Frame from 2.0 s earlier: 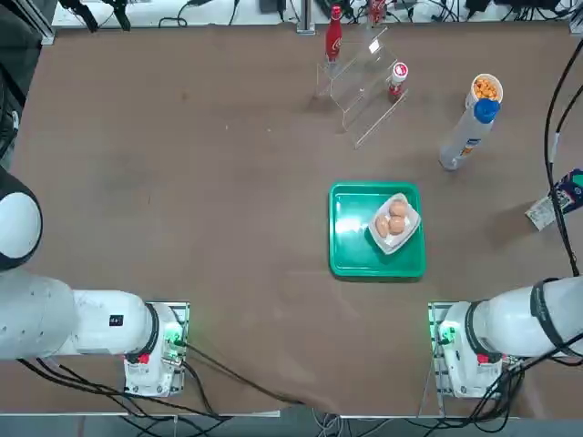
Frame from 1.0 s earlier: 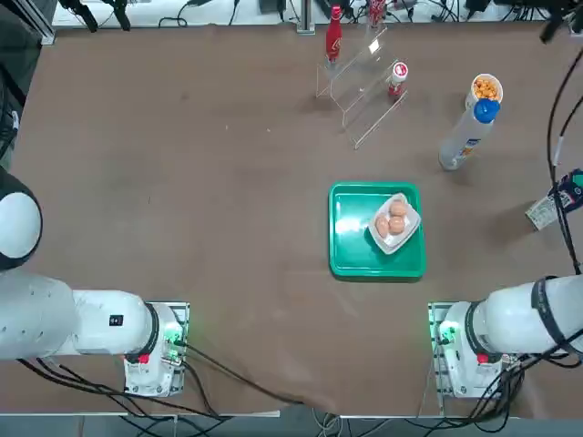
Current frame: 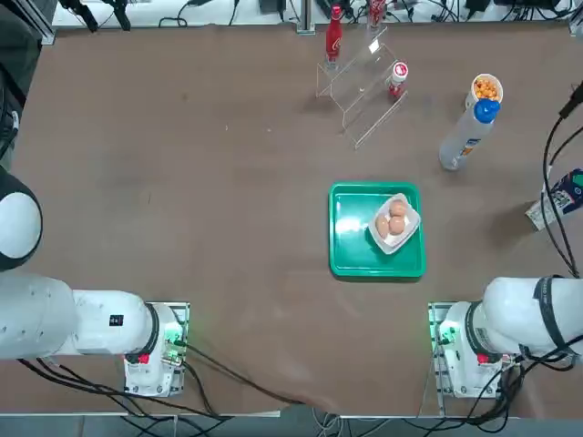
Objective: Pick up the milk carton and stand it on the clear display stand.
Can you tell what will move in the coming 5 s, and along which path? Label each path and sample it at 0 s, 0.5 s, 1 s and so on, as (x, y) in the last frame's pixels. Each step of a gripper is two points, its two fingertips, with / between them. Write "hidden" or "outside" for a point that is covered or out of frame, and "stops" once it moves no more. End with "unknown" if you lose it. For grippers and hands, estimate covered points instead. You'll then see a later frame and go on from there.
blue and white milk carton: (558, 199) (558, 199) (558, 199) (558, 199) (558, 199) (558, 199) (558, 199) (558, 199) (558, 199) (559, 198) (564, 189)
right gripper: (562, 115)/(581, 115) (564, 134)/(581, 141) (564, 153)/(581, 165) (567, 166)/(581, 182) (566, 175)/(581, 195) (563, 180)/(581, 201) (559, 184)/(578, 206) (558, 185)/(574, 206) (558, 186)/(570, 204) (560, 184)/(571, 202) (565, 175)/(575, 192)

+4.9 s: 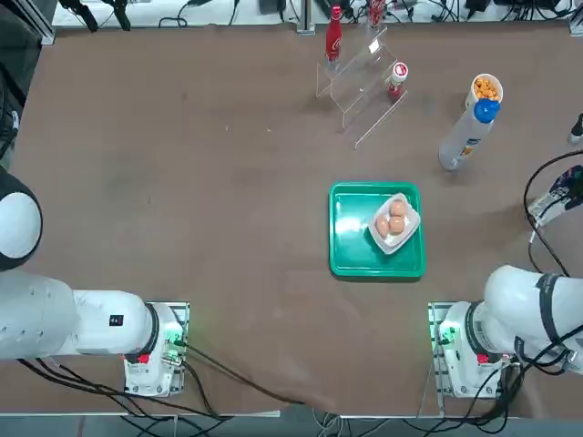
blue and white milk carton: (560, 196) (576, 168) (581, 112) (567, 82) (543, 63) (503, 49) (472, 46) (441, 45) (409, 44) (389, 45) (382, 48)
right gripper: (561, 182)/(572, 199) (578, 153)/(581, 168) outside (571, 58)/(580, 69) (546, 39)/(558, 46) (504, 28)/(518, 30) (473, 28)/(486, 24) (442, 30)/(454, 20) (410, 32)/(421, 20) (389, 37)/(399, 23) (382, 41)/(391, 26)

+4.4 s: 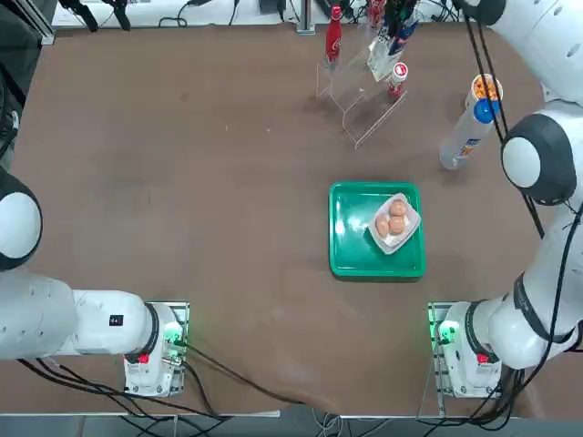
blue and white milk carton: (391, 44) (384, 47) (377, 50) (373, 52) stops
right gripper: (391, 36)/(401, 22) (384, 40)/(393, 25) (376, 44)/(386, 29) (371, 46)/(381, 31) (368, 46)/(378, 31) (364, 46)/(376, 31) (364, 45)/(378, 29) (363, 43)/(379, 27) (362, 40)/(380, 25) (362, 28)/(382, 14) (366, 13)/(386, 3)

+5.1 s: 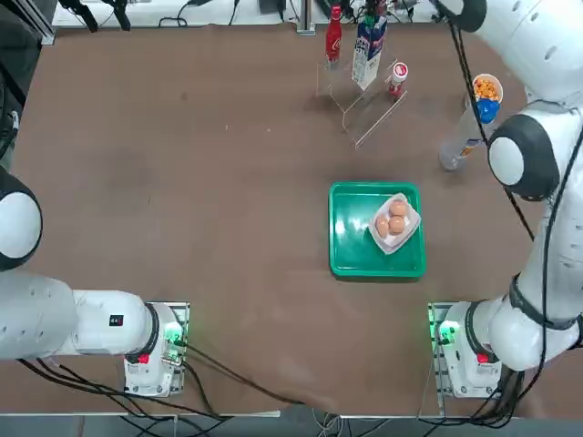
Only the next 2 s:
right gripper: (367, 9)/(387, 0) outside outside outside (479, 24)/(515, 22)

